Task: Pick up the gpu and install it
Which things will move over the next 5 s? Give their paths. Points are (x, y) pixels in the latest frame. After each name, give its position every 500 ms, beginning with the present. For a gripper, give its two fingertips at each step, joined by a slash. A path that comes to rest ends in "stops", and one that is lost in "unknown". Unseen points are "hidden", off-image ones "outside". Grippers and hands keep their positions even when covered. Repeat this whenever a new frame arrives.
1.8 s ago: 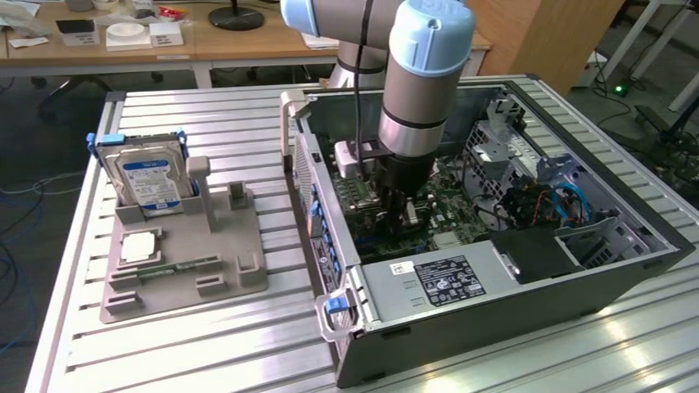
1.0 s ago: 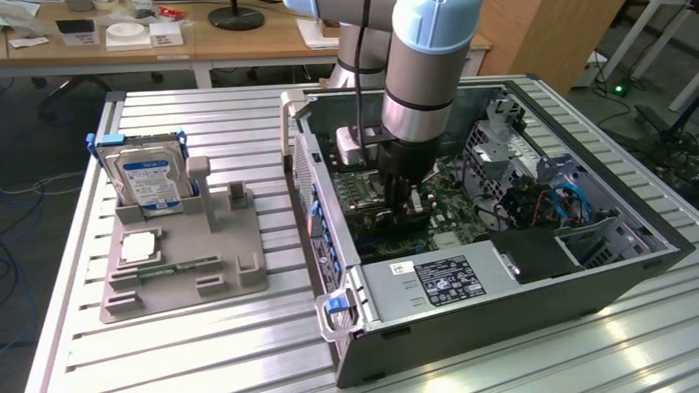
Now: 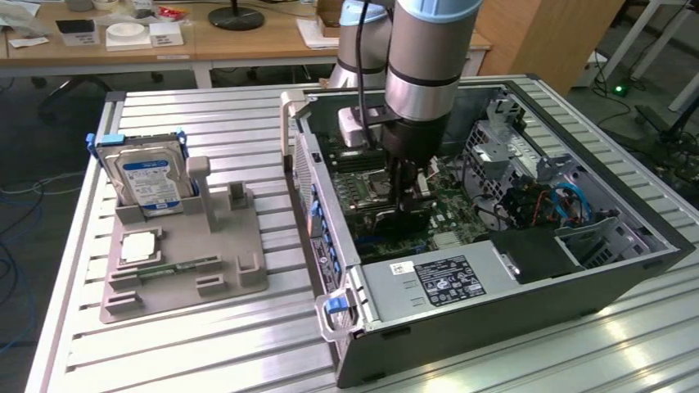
gripper: (395, 203)/(401, 216) (396, 201)/(402, 214) (398, 206)/(399, 209) (399, 207)/(399, 207) (399, 207)/(399, 207) (399, 207)/(399, 207) (398, 208)/(398, 208) (393, 208)/(393, 208) (391, 207)/(391, 208) (390, 207)/(390, 207) (380, 208)/(380, 209)

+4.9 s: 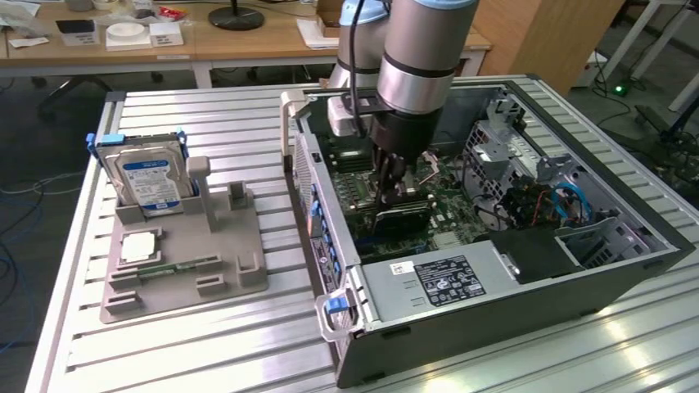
gripper: (382, 208)/(382, 208) (371, 210)/(371, 210) (365, 210)/(366, 210) (363, 206)/(363, 206) (360, 204)/(361, 204) (356, 204)/(356, 204) (353, 204)/(354, 204) (352, 202)/(352, 202) (349, 201)/(349, 201) (346, 197)/(346, 197) (344, 197)/(344, 197)

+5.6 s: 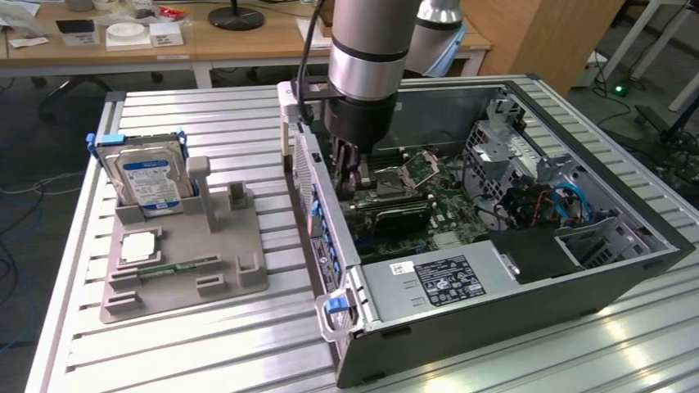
gripper: (344, 198)/(344, 199) (341, 200)/(341, 200) (340, 201)/(340, 201) (342, 204)/(342, 204) (341, 205)/(341, 205) (341, 206)/(341, 206) (340, 208)/(340, 208) (340, 211)/(340, 211) (344, 213)/(344, 213) (344, 215)/(344, 215) (344, 218)/(344, 218)

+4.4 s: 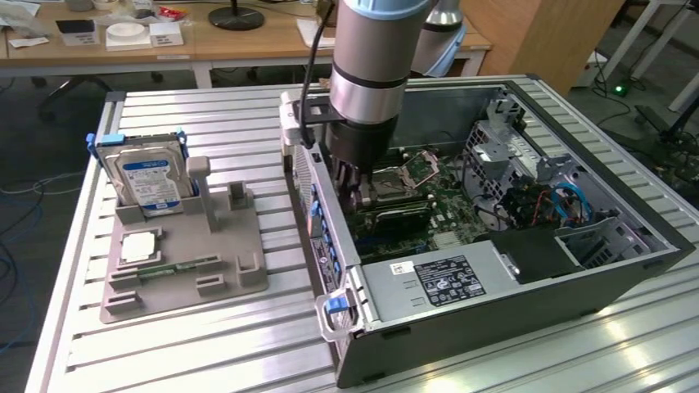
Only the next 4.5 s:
gripper: (344, 214)/(344, 214) (344, 217)/(344, 218) (344, 219)/(344, 219) (346, 218)/(346, 218) (348, 217)/(348, 217) (349, 214)/(349, 215) (349, 213)/(350, 213) (350, 213)/(350, 213) (353, 212)/(353, 213) (362, 211)/(362, 211)

